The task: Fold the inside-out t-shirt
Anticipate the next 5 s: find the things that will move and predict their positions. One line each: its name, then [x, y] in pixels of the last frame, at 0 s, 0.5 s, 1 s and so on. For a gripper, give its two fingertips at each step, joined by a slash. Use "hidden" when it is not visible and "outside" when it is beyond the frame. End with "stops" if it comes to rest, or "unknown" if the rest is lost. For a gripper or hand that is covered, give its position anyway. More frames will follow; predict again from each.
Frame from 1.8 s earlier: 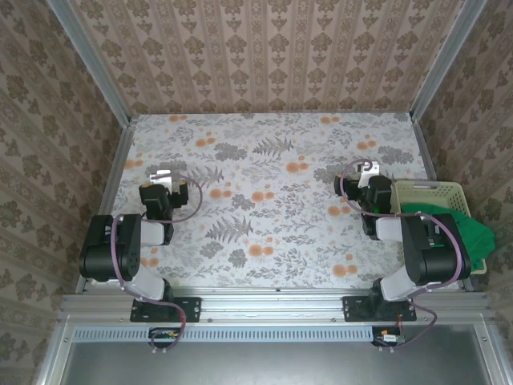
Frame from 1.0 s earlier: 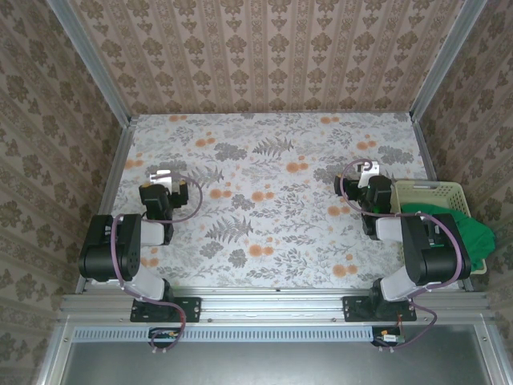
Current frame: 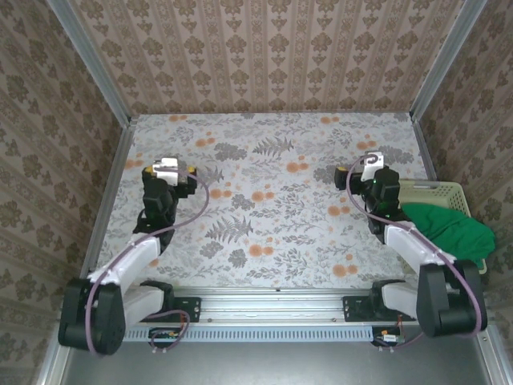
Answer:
green t-shirt: [446, 234] [446, 234] [446, 234] [446, 235] [446, 235] [449, 230] [450, 205] [412, 139] [296, 142] [265, 191] [266, 190]
robot's left gripper: [156, 167]/[187, 168] [141, 183]/[168, 169] [164, 194]/[189, 180] [179, 190]/[205, 180] [178, 189]/[204, 180] [176, 188]/[202, 178] [175, 184]/[201, 174] [173, 183]/[199, 173] [171, 184]/[197, 174] [208, 194]/[234, 190] [216, 202]/[233, 198]
robot's right gripper: [341, 168]/[370, 165] [376, 159]/[402, 175] [429, 196]/[451, 225] [428, 228]/[444, 255] [421, 230]/[430, 248] [428, 234]/[429, 235] [447, 201]/[448, 203] [405, 121]/[407, 122] [272, 150]/[281, 148] [291, 177]/[313, 179] [288, 196]/[306, 198]

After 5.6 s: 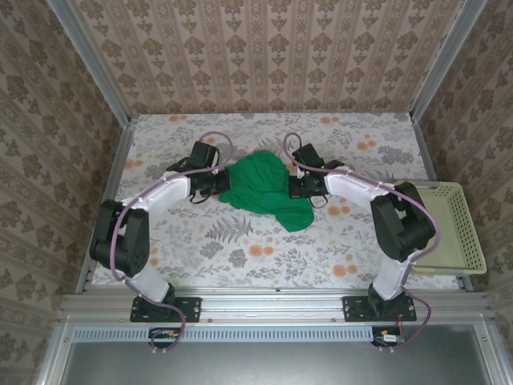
green t-shirt: [266, 188] [264, 195] [262, 201] [265, 201] [271, 200] [289, 156] [294, 123] [275, 168] [268, 186] [268, 186] [271, 202]
robot's left gripper: [226, 187]/[227, 186] [209, 126]/[213, 126] [205, 181]/[226, 179] [187, 199]/[207, 190] [212, 182]/[214, 182] [211, 95]/[212, 95] [204, 101]/[205, 101] [198, 205]/[198, 205] [196, 207]/[197, 207] [192, 211]/[192, 210] [186, 206]/[186, 205]
robot's right gripper: [295, 191]/[296, 191] [310, 124]/[311, 123] [318, 180]/[319, 180] [328, 187]/[329, 187] [336, 181]/[336, 181] [363, 114]/[363, 114] [358, 122]/[358, 122] [306, 216]/[320, 214] [288, 144]/[308, 144] [284, 152]/[297, 152] [314, 197]/[325, 198]

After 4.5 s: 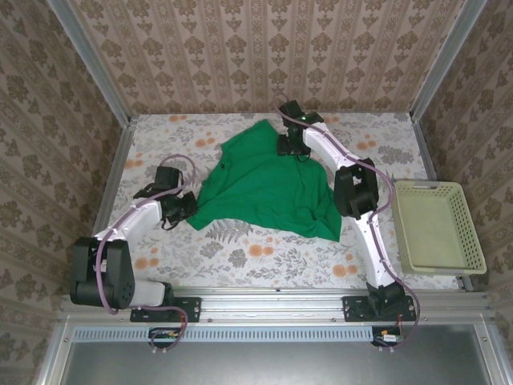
green t-shirt: [268, 186] [271, 202] [273, 223] [273, 223] [266, 210] [254, 172] [254, 168] [263, 205] [262, 194] [263, 173] [265, 180]
robot's left gripper: [192, 211]/[193, 210] [186, 206]/[186, 205] [193, 197]/[193, 197] [187, 201]/[198, 195] [195, 185]/[195, 185] [158, 125]/[158, 125] [176, 141]/[176, 141] [194, 224]/[195, 224] [180, 172]/[181, 172] [141, 125]/[142, 125] [147, 98]/[147, 98]
robot's right gripper: [284, 152]/[297, 151] [313, 196]/[325, 197] [317, 177]/[332, 180] [309, 159]/[323, 163] [315, 156]/[316, 156] [354, 98]/[355, 98] [342, 154]/[343, 154] [338, 226]/[338, 226] [343, 167]/[344, 167] [396, 115]/[396, 115] [400, 81]/[401, 82]

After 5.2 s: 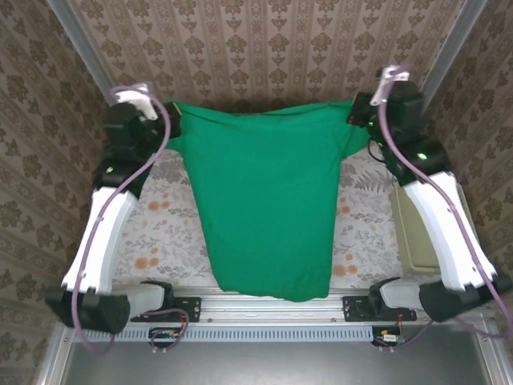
green t-shirt: [267, 191] [263, 199] [263, 186] [264, 183] [264, 180] [264, 173] stops
robot's left gripper: [173, 106]/[173, 105] [200, 148]/[200, 148] [193, 124]/[200, 120] [184, 147]/[205, 139] [221, 214]/[240, 212] [229, 198]/[246, 193] [244, 206]/[267, 217] [246, 225]/[264, 242] [242, 219]/[256, 231] [247, 219]/[253, 225] [251, 224]/[258, 231]
robot's right gripper: [363, 95]/[364, 95] [332, 135]/[332, 135] [325, 107]/[335, 111] [320, 136]/[340, 140] [300, 218]/[319, 219] [301, 194]/[317, 198] [306, 197]/[324, 200] [318, 217]/[337, 221] stops

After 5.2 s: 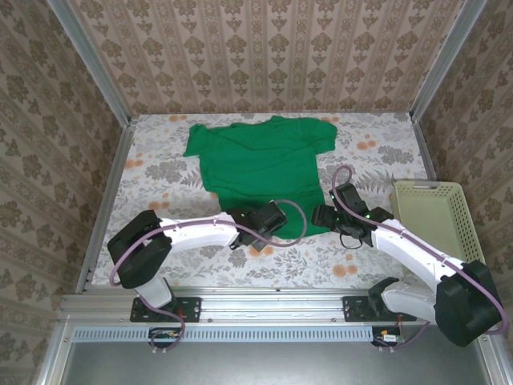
robot's left gripper: [254, 226]/[262, 234] [254, 227]/[259, 232] [256, 221]/[256, 221] [254, 213]/[254, 213] [256, 211]/[256, 211] [254, 213]/[254, 213] [250, 210]/[261, 215] [256, 210]/[269, 217] [261, 204]/[262, 204] [263, 195]/[264, 195] [264, 192]/[264, 192]
robot's right gripper: [317, 216]/[336, 221] [317, 216]/[336, 221] [317, 217]/[336, 222] [303, 221]/[322, 223] [279, 228]/[297, 223] [276, 220]/[291, 215] [281, 211]/[282, 211] [280, 208]/[280, 208] [283, 213]/[291, 211] [264, 236]/[275, 230] [253, 224]/[263, 217]

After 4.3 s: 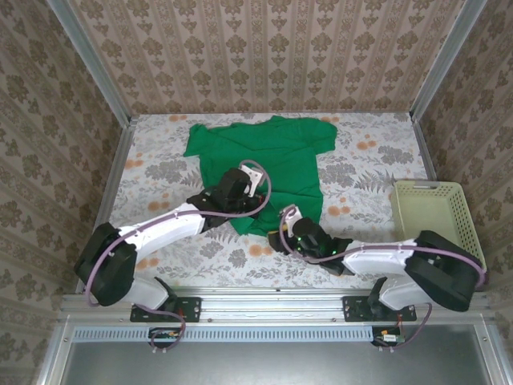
green t-shirt: [263, 172] [263, 172] [262, 172] [264, 173] [268, 173] [273, 175] [275, 175] [266, 186] [258, 198] [252, 207] [254, 211]
robot's left gripper: [263, 198]/[263, 198] [264, 191]/[264, 191] [263, 189]/[263, 189] [265, 175]/[265, 175] [291, 158]/[291, 158] [295, 150]/[295, 150] [277, 131]/[277, 131] [226, 113]/[226, 113] [205, 155]/[205, 155] [202, 182]/[202, 182] [232, 187]/[250, 188]
robot's right gripper: [270, 233]/[281, 227] [253, 230]/[263, 222] [259, 210]/[269, 204] [264, 183]/[276, 178] [258, 172]/[275, 169] [265, 174]/[290, 171] [272, 173]/[288, 170] [279, 195]/[279, 195] [263, 203]/[263, 203] [260, 198]/[260, 197] [263, 199]/[263, 199]

